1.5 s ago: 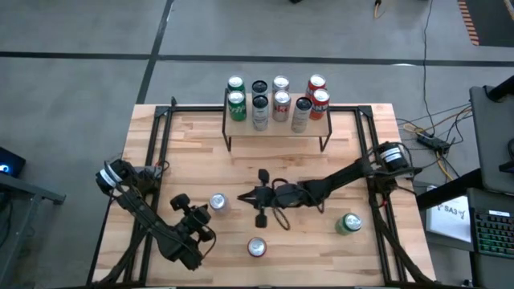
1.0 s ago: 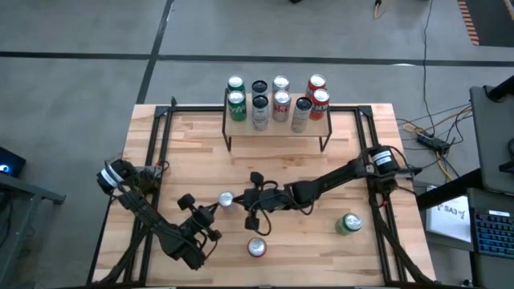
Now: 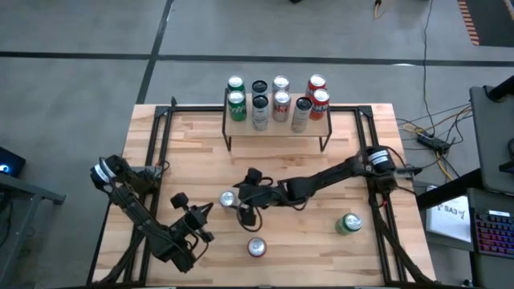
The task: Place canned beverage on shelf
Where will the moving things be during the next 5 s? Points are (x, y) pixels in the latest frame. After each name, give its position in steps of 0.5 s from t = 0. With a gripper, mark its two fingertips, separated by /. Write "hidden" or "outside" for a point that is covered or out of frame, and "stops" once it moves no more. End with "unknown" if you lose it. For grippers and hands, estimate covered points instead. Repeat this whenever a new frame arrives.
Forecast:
silver Diet Coke can: (229, 201) (235, 196) (240, 192) (246, 187) (262, 179) (278, 172) (295, 164) (292, 141) (283, 146) (283, 144) (282, 141)
robot's left gripper: (213, 203)/(213, 203) (214, 203)/(214, 203) (214, 203)/(214, 203) (221, 209)/(221, 209) (231, 215)/(231, 215) (238, 195)/(238, 195) (248, 182)/(248, 182) (248, 161)/(248, 161) (249, 156)/(249, 156) (248, 150)/(248, 150) (249, 148)/(249, 148)
robot's right gripper: (230, 205)/(233, 187) (225, 207)/(228, 189) (223, 205)/(225, 190) (243, 194)/(242, 177) (281, 183)/(281, 165) (295, 175)/(297, 158) (289, 171)/(292, 154) (284, 148)/(289, 132) (277, 153)/(280, 136) (276, 150)/(280, 134) (278, 144)/(283, 129)

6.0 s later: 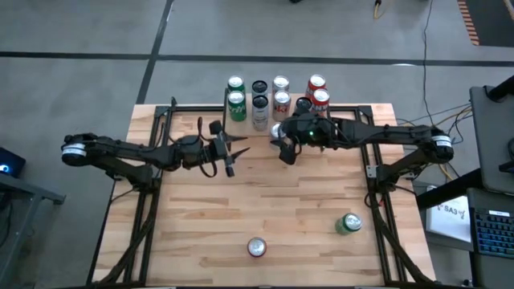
silver Diet Coke can: (279, 135) (283, 134) (282, 132) (282, 148) (279, 161) (275, 161) stops
robot's left gripper: (248, 139)/(250, 147) (247, 130)/(250, 138) (252, 135)/(254, 143) (256, 146)/(257, 155) (258, 152)/(257, 170) (267, 154)/(266, 172) (276, 156)/(274, 174) stops
robot's right gripper: (272, 139)/(278, 125) (276, 137)/(284, 124) (274, 136)/(281, 123) (276, 154)/(279, 139) (275, 168)/(274, 150) (271, 169)/(269, 151) (272, 170)/(269, 153) (272, 170)/(269, 153) (272, 170)/(270, 153) (271, 168)/(270, 151) (268, 168)/(268, 150)

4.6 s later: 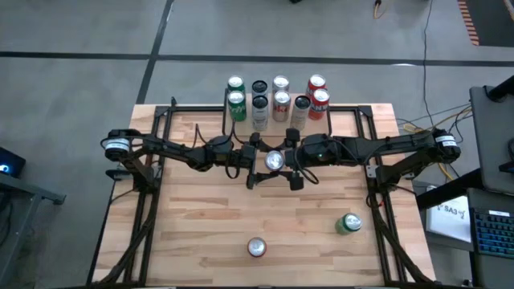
silver Diet Coke can: (274, 161) (273, 161) (273, 159) (272, 156) (272, 152) (272, 151) (272, 151) (273, 148) (279, 138) (280, 129) (279, 127)
robot's left gripper: (280, 154)/(278, 176) (279, 158)/(278, 175) (274, 150)/(278, 166) (274, 148)/(279, 164) (273, 144)/(279, 159) (273, 143)/(279, 158) (273, 142)/(279, 158) (272, 140)/(280, 160) (265, 137)/(272, 159) (245, 133)/(252, 155) (244, 138)/(251, 159)
robot's right gripper: (270, 168)/(269, 151) (268, 168)/(268, 150) (272, 161)/(274, 140) (274, 162)/(277, 141) (274, 158)/(278, 137) (277, 160)/(282, 139) (266, 160)/(269, 140) (269, 157)/(272, 141) (277, 139)/(283, 124) (272, 130)/(281, 117) (272, 129)/(282, 118)

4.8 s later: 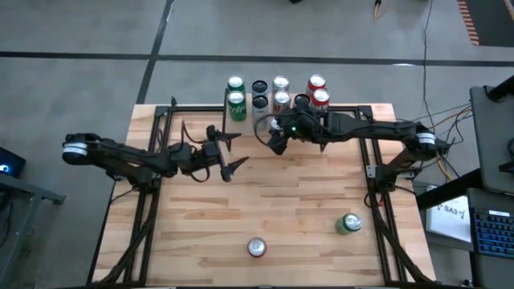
robot's left gripper: (241, 135)/(249, 156) (253, 141)/(260, 162) (259, 145)/(265, 159) (275, 147)/(279, 154) (278, 139)/(281, 143) stops
robot's right gripper: (271, 129)/(280, 118) (273, 129)/(283, 118) (274, 129)/(285, 119) (274, 127)/(286, 117) (275, 127)/(287, 117) (273, 127)/(288, 116) (271, 126)/(285, 114) (270, 125)/(284, 113) (268, 124)/(282, 112) (266, 120)/(280, 107) (277, 131)/(288, 114)

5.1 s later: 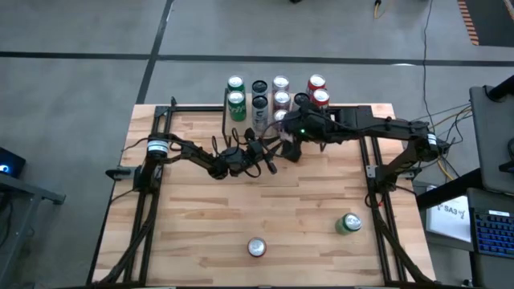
robot's left gripper: (280, 137)/(282, 141) (279, 136)/(282, 140) (279, 137)/(282, 140) (279, 137)/(282, 141) (281, 141)/(283, 145) (280, 147)/(283, 151) (255, 142)/(258, 146) (225, 136)/(227, 142) (218, 133)/(221, 138) stops
robot's right gripper: (281, 139)/(289, 122) (283, 138)/(284, 135) (284, 128)/(284, 128) (282, 125)/(282, 125) (285, 122)/(285, 122) (292, 96)/(292, 96) (297, 88)/(297, 88) (300, 89)/(300, 89) (296, 87)/(296, 87) (297, 89)/(297, 89) (298, 92)/(298, 92)

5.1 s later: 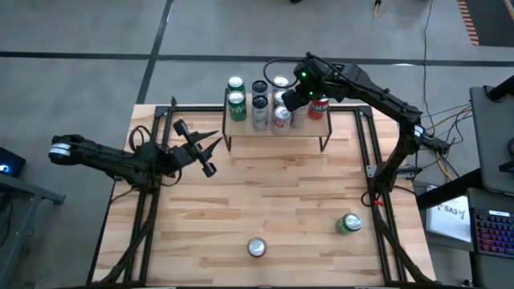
robot's right gripper: (298, 92)/(298, 92) (298, 95)/(298, 95) (301, 93)/(301, 93) (302, 98)/(302, 98) (301, 101)/(301, 101) (301, 104)/(301, 104) (303, 103)/(303, 103) (305, 106)/(305, 106) (305, 109)/(305, 109) (307, 109)/(307, 109) (298, 110)/(298, 110)

